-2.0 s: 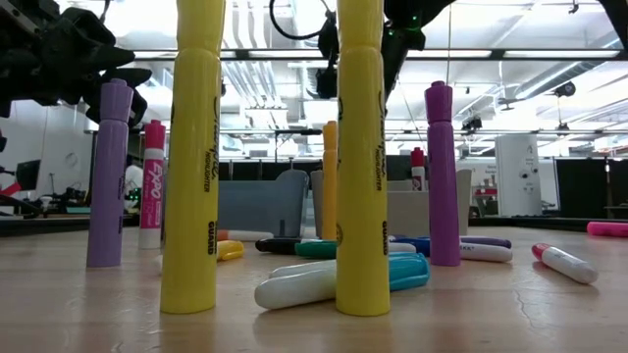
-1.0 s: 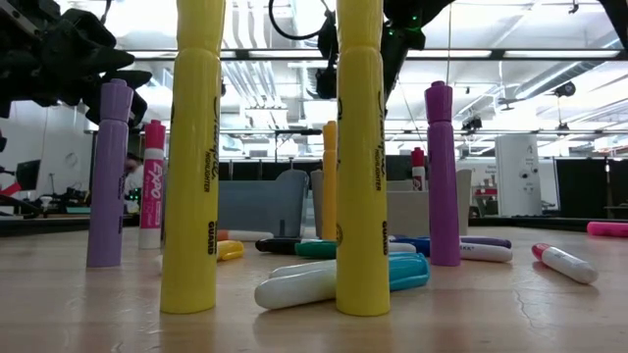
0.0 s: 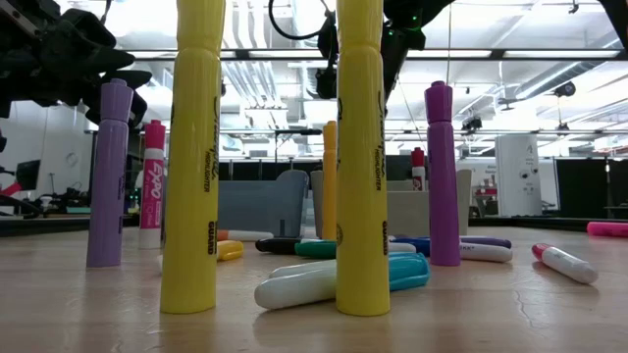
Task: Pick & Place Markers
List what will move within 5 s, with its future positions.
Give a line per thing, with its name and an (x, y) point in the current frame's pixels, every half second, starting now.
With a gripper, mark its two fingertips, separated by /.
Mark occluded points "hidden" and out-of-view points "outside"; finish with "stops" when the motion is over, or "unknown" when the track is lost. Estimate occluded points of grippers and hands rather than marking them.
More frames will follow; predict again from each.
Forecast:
robot's left gripper: (142, 82)/(130, 69) (142, 82)/(130, 69) (142, 84)/(130, 72) (141, 91)/(129, 78) (148, 77)/(138, 64) (147, 75)/(136, 61) (146, 83)/(135, 70) (147, 82)/(135, 69) (147, 82)/(135, 69) (147, 82)/(135, 70) (148, 63)/(137, 49)
robot's right gripper: (339, 159)/(341, 161) (338, 158)/(341, 161) (317, 128)/(320, 132) (313, 113)/(315, 118) (315, 68)/(312, 80) (342, 80)/(339, 87) (337, 126)/(337, 138) (333, 137)/(333, 148) (325, 132)/(325, 143) (326, 133)/(326, 144) (371, 117)/(361, 127)

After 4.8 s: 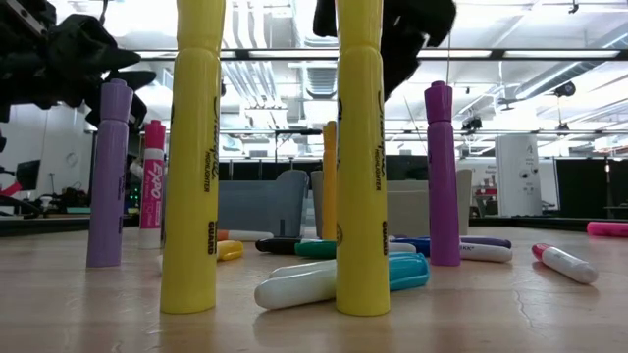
robot's left gripper: (147, 81)/(136, 67) (147, 25)/(135, 10) outside outside outside outside (163, 32)/(156, 17) (161, 68)/(154, 55) (151, 79)/(142, 65) (144, 80)/(133, 67) (150, 83)/(140, 72)
robot's right gripper: (347, 127)/(341, 137) (387, 96)/(374, 108) (369, 93)/(359, 102) (355, 98)/(350, 108) (330, 75)/(326, 93) (328, 90)/(324, 108) (315, 94)/(311, 107) (325, 100)/(320, 110) (319, 98)/(314, 108) (313, 96)/(309, 106) (297, 86)/(295, 96)

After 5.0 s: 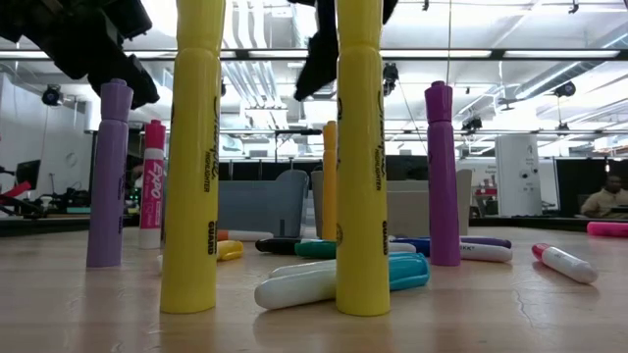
pink Expo marker: (152, 184) (152, 184) (152, 184) (152, 184) hidden hidden hidden (235, 37) (237, 35) (239, 33) (261, 51)
robot's left gripper: (150, 83)/(140, 72) (140, 112)/(130, 99) (138, 142)/(125, 124) (149, 165)/(135, 151) (159, 176)/(147, 164) (166, 166)/(162, 161) (201, 103)/(198, 98) (225, 34)/(223, 27) (231, 15)/(229, 8) (231, 17)/(228, 9) (231, 25)/(228, 16)
robot's right gripper: (297, 86)/(295, 96) (273, 67)/(273, 79) (271, 65)/(271, 77) (271, 65)/(271, 77) (271, 66)/(270, 77) (270, 65)/(270, 77) (271, 66)/(271, 78) (250, 38)/(251, 57) (247, 39)/(249, 56) (251, 52)/(251, 55) (265, 68)/(265, 72)

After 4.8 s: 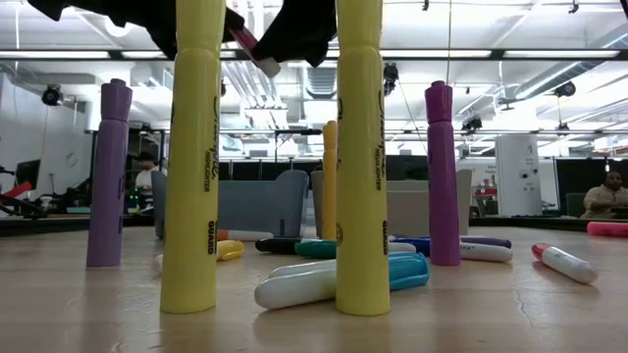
pink Expo marker: (241, 37) (289, 72) (333, 111) (363, 155) (373, 184) hidden hidden hidden hidden hidden hidden
robot's left gripper: (231, 22)/(229, 14) (228, 35)/(226, 27) (224, 44)/(222, 37) (213, 44)/(210, 36) (215, 41)/(213, 31) (213, 49)/(211, 40) (151, 59)/(144, 48) (115, 45)/(104, 31) (137, 46)/(128, 34) (87, 43)/(74, 28) (33, 49)/(23, 32)
robot's right gripper: (257, 61)/(258, 65) (303, 85)/(304, 88) (362, 122)/(363, 123) (387, 164)/(388, 165) (410, 195)/(410, 196) (398, 190)/(398, 191) (368, 166)/(370, 169) (363, 160)/(364, 164) (300, 71)/(299, 82) (285, 44)/(285, 61) (290, 57)/(289, 71)

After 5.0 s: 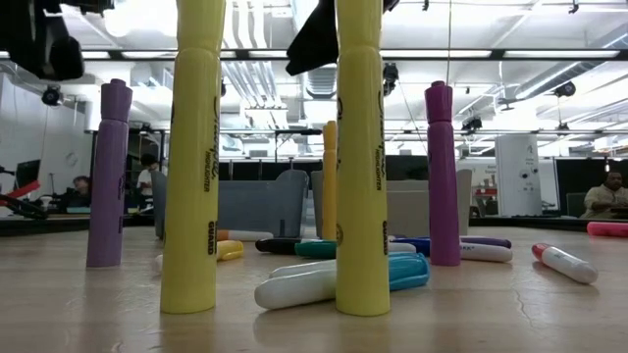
robot's left gripper: (33, 49)/(23, 32) (13, 93)/(5, 81) outside (5, 147)/outside (24, 134)/(10, 119) outside outside (2, 125)/outside (7, 119)/outside (47, 95)/(40, 87) (169, 89)/(168, 88)
robot's right gripper: (290, 57)/(289, 71) (291, 60)/(290, 73) (292, 61)/(291, 75) (295, 69)/(293, 81) stops

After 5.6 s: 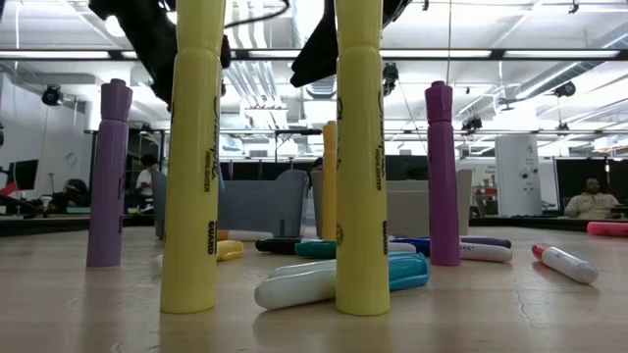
lavender highlighter: (110, 174) (110, 174) (110, 174) (110, 174) (110, 174) (110, 174) (110, 174) (110, 174) (111, 174) (171, 127) hidden
robot's left gripper: (209, 129)/(209, 127) (221, 136)/(223, 135) (211, 89)/(211, 80) (183, 62)/(166, 37) (163, 56)/(137, 25) (144, 56)/(110, 20) (141, 98)/(109, 72) (132, 106)/(106, 86) (126, 100)/(116, 92) (163, 58)/(159, 54) (194, 72)/(193, 70)

